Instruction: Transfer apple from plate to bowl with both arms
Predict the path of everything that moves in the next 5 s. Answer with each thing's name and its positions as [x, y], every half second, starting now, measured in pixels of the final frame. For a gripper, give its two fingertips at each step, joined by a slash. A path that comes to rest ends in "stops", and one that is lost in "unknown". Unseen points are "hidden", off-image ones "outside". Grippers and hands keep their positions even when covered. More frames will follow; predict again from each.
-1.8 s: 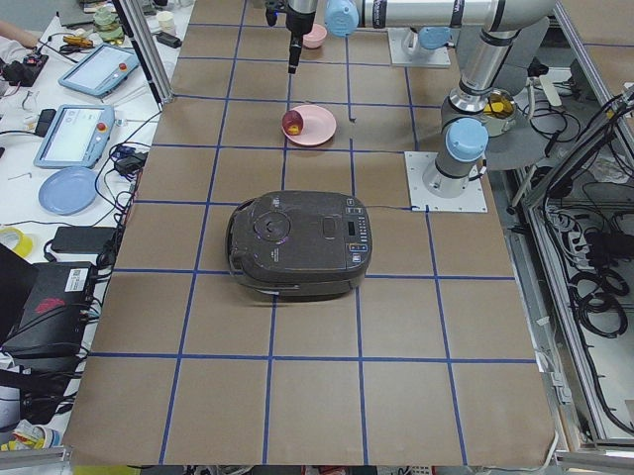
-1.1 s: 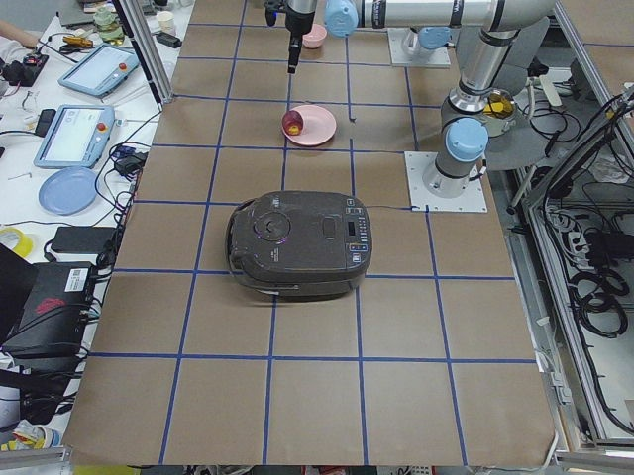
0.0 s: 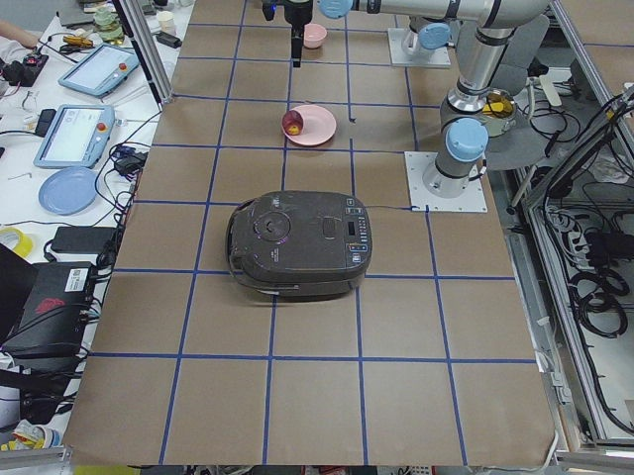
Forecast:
red apple: [292, 123] [292, 123] [292, 123] [292, 123] [292, 123] [292, 123] [292, 119] [291, 105] [287, 74] [286, 70] [285, 66]
left gripper: [296, 67]/[296, 60] [293, 74]/[293, 66] [289, 80]/[290, 72] [288, 92]/[289, 83] [288, 109]/[290, 99] [289, 127]/[291, 115] [290, 127]/[292, 116] [289, 112]/[291, 101] [286, 82]/[288, 71] [285, 78]/[287, 67] [284, 74]/[286, 63]

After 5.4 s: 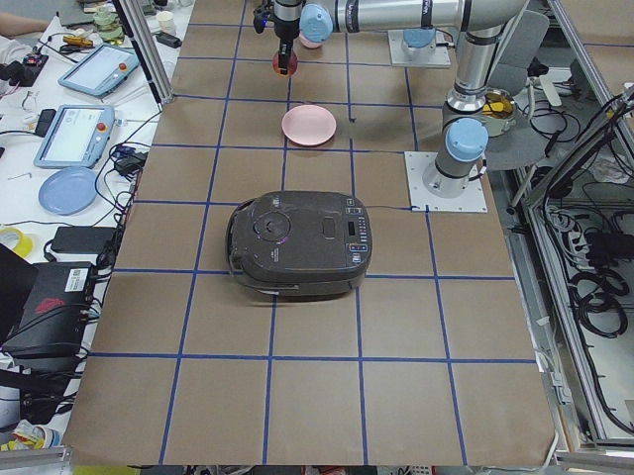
red apple: [284, 63] [285, 64] [285, 64] [286, 65] [287, 66] [288, 67] [289, 62] [293, 59] [300, 57] [304, 64] [307, 69]
small pink bowl: [312, 37] [309, 37] [306, 38] [306, 47] [307, 60] [308, 72] stops
left gripper: [283, 71]/[285, 60] [283, 72]/[285, 61] [283, 72]/[285, 61] [284, 73]/[286, 62] [286, 74]/[288, 63] [287, 75]/[289, 64] [289, 70]/[290, 59] [294, 67]/[294, 56] [302, 64]/[300, 54] [306, 70]/[304, 60] [306, 74]/[305, 64]
right gripper: [300, 33]/[305, 34] [297, 33]/[302, 34] [295, 34]/[300, 35] [296, 42]/[301, 43] [297, 53]/[302, 54] [299, 63]/[304, 64] outside outside outside outside outside

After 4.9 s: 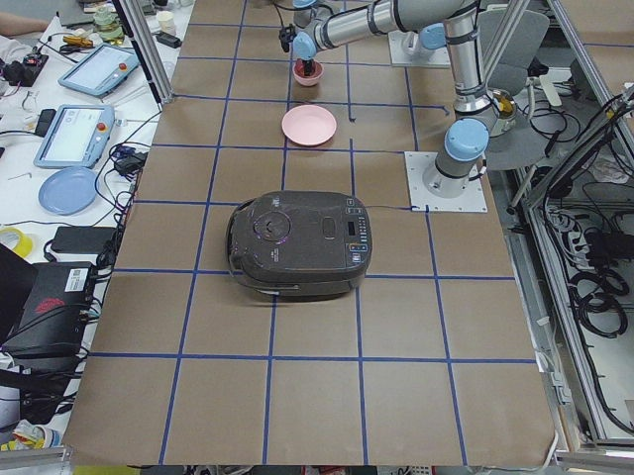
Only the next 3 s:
left gripper: [308, 74]/[307, 64] [301, 74]/[301, 64] [294, 73]/[295, 64] [288, 72]/[289, 64] [287, 70]/[288, 62] stops

